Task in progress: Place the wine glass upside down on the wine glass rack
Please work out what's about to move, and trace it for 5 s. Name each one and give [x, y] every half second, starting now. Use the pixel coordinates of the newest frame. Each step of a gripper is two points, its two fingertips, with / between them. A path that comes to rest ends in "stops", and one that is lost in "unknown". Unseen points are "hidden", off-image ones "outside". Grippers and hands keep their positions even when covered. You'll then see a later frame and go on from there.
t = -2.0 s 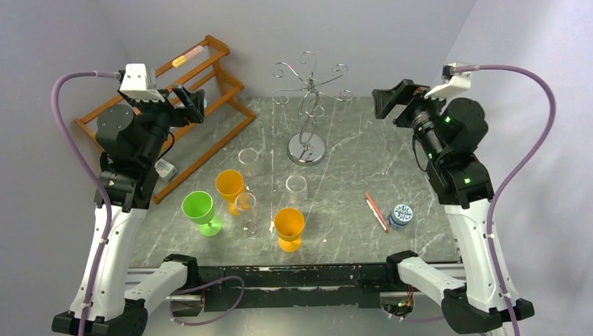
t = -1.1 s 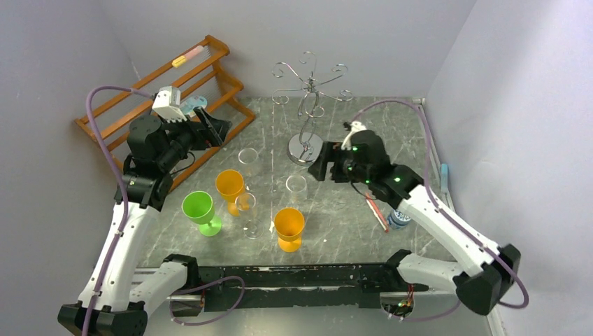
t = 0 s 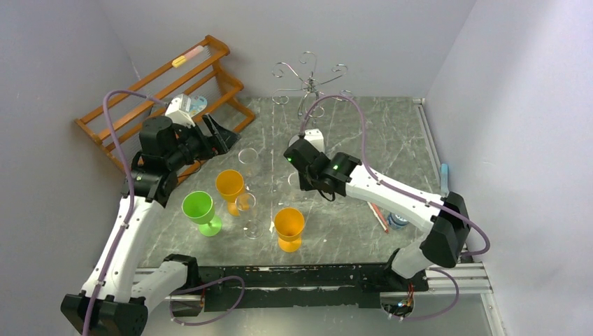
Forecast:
clear wine glass: [295, 187] [307, 166] [279, 140] [252, 120] [241, 112] [235, 102] [232, 99] [230, 107] [237, 129] [237, 138] [237, 140]
robot's left gripper: [219, 141]/[239, 136] [225, 143]/[240, 130] [216, 146]/[223, 122] [217, 136]/[216, 111] [216, 114]/[209, 93] [203, 89]/[200, 82] [203, 78]/[202, 77] [200, 76]/[200, 76] [230, 95]/[231, 95] [239, 105]/[239, 106] [238, 106]/[238, 107]
robot's right gripper: [306, 181]/[306, 181] [325, 161]/[325, 161] [302, 138]/[302, 138] [277, 118]/[277, 118] [265, 110]/[265, 110] [259, 105]/[259, 105] [256, 104]/[259, 105] [280, 128]/[295, 125] [247, 126]/[263, 110] [233, 135]/[241, 126] [231, 127]/[235, 123]

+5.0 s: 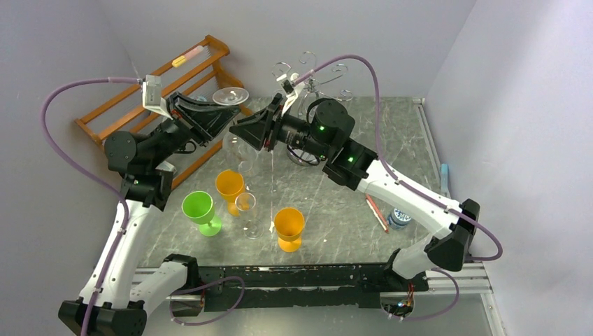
clear wine glass: [237, 140] [238, 143] [248, 143] [297, 133] [331, 143] [319, 136] [313, 138] [310, 139] [310, 140] [315, 141] [317, 138]
robot's left gripper: [238, 106]/[238, 107] [237, 109]/[238, 109] [232, 104]/[240, 114] [223, 108]/[241, 116] [227, 111]/[245, 116] [231, 111]/[247, 112] [229, 110]/[246, 111] [228, 114]/[245, 113] stops
robot's right gripper: [231, 128]/[235, 123] [230, 126]/[231, 126] [244, 126]/[245, 125] [325, 108]/[325, 108] [335, 124]/[335, 124] [322, 119]/[322, 119] [315, 119]/[315, 119] [308, 123]/[308, 123] [307, 126]/[307, 126] [314, 125]/[314, 125] [315, 124]/[318, 123]

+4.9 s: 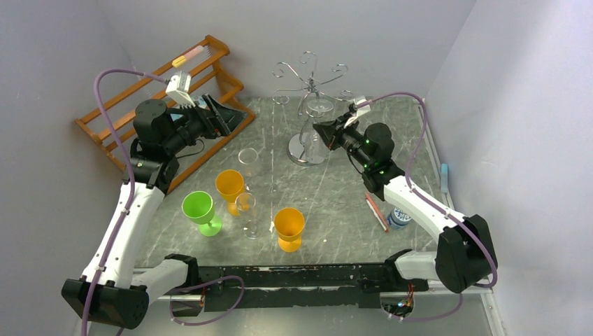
clear wine glass: [250, 168] [250, 168] [250, 168] [250, 168] [250, 168] [250, 168] [248, 162] [233, 136] [216, 115] [206, 104] [205, 101]
robot's left gripper: [228, 115]/[246, 114] [223, 118]/[242, 117] [222, 128]/[240, 125] [249, 150]/[271, 150] [249, 152]/[264, 153] [257, 160]/[261, 160] [257, 157]/[257, 157] [234, 127]/[235, 127] [213, 115]/[214, 115] [193, 106]/[193, 106] [192, 106]/[192, 106]
robot's right gripper: [316, 124]/[317, 123] [314, 128]/[323, 124] [326, 139]/[338, 135] [339, 150]/[351, 152] [338, 164]/[344, 168] [333, 168]/[338, 170] [334, 161]/[339, 164] [330, 151]/[337, 157] [286, 144]/[294, 148] [231, 116]/[237, 122] [222, 95]/[225, 104]

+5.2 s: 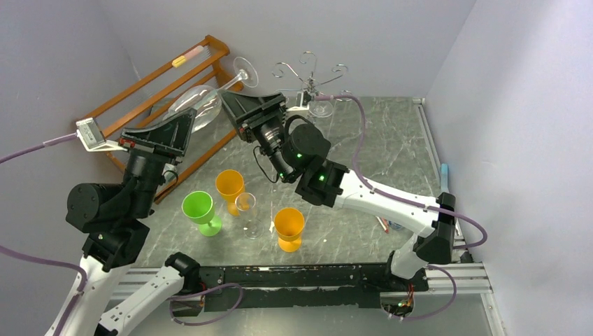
clear wine glass: [206, 100] [202, 102] [227, 92] [253, 81] [286, 77] [351, 89] [378, 99] [373, 104] [361, 108] [350, 112] [342, 115]
robot's left gripper: [192, 108]/[193, 108] [188, 110]/[188, 110] [185, 112]/[185, 113] [188, 117]/[200, 119] [191, 116]/[208, 117] [225, 113]/[246, 113] [244, 117]/[265, 114] [249, 118]/[269, 116] [255, 117]/[275, 115] stops
robot's right gripper: [221, 91]/[224, 100] [219, 87]/[219, 92] [215, 86]/[215, 86] [237, 79]/[237, 79] [303, 56]/[303, 56] [376, 67]/[376, 67] [390, 87]/[390, 87] [375, 93]/[376, 93] [355, 100]/[355, 100] [350, 98]/[350, 98] [343, 102]/[343, 102]

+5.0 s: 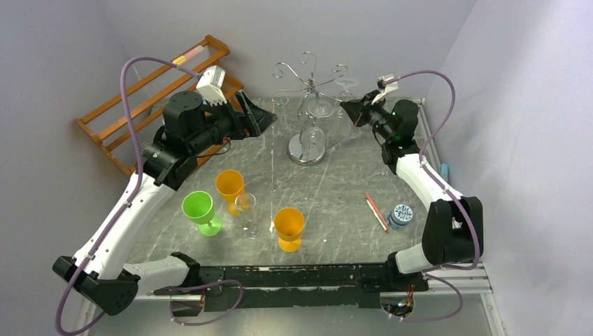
orange plastic goblet: [289, 229] [289, 229] [289, 229] [289, 229] [289, 229] [289, 229] [289, 229] [289, 229] [292, 227] [309, 211] [330, 177]
robot's left gripper: [254, 119]/[275, 117] [254, 119]/[275, 117] [254, 119]/[275, 117] [254, 119]/[275, 117] [254, 120]/[275, 118] [254, 120]/[277, 120] [277, 140]/[293, 151] [299, 214]/[312, 232] [297, 230]/[304, 239] [318, 215]/[318, 215] [336, 182]/[336, 182]
robot's right gripper: [343, 102]/[343, 102] [337, 108]/[337, 107] [337, 106]/[337, 106] [343, 109]/[343, 109] [344, 108]/[344, 108] [339, 111]/[350, 106] [349, 137]/[363, 136] [352, 165]/[365, 172] [351, 171]/[363, 179] [354, 169]/[367, 184] [363, 166]/[364, 181]

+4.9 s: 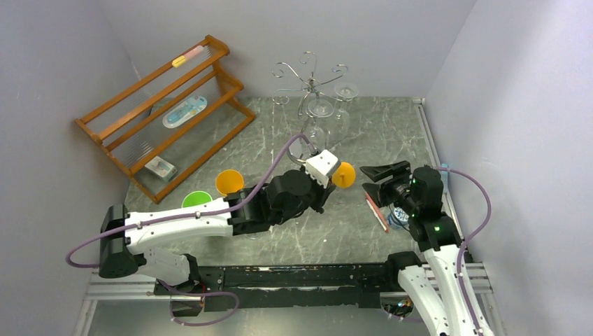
orange plastic goblet: [329, 179] [338, 166] [346, 159] [347, 161] [350, 162] [351, 162] [352, 162] [353, 161] [353, 161] [352, 163] [351, 166]
robot's left gripper: [335, 184]/[335, 185] [340, 175]/[340, 175] [347, 174]/[348, 174] [349, 174]/[349, 174] [352, 175]/[352, 176] [337, 174]/[356, 190] [313, 168]/[335, 183] [316, 142]/[334, 151] [328, 138]/[338, 134] [339, 153]/[346, 146] [345, 151]/[348, 146]
robot's right gripper: [362, 168]/[364, 183] [361, 161]/[359, 172] [359, 150]/[357, 161] [355, 156]/[354, 165] [354, 156]/[354, 160] [357, 154]/[357, 156] [361, 140]/[362, 141] [350, 145]/[352, 144] [349, 145]/[351, 143] [347, 149]/[348, 146] [343, 158]/[344, 155]

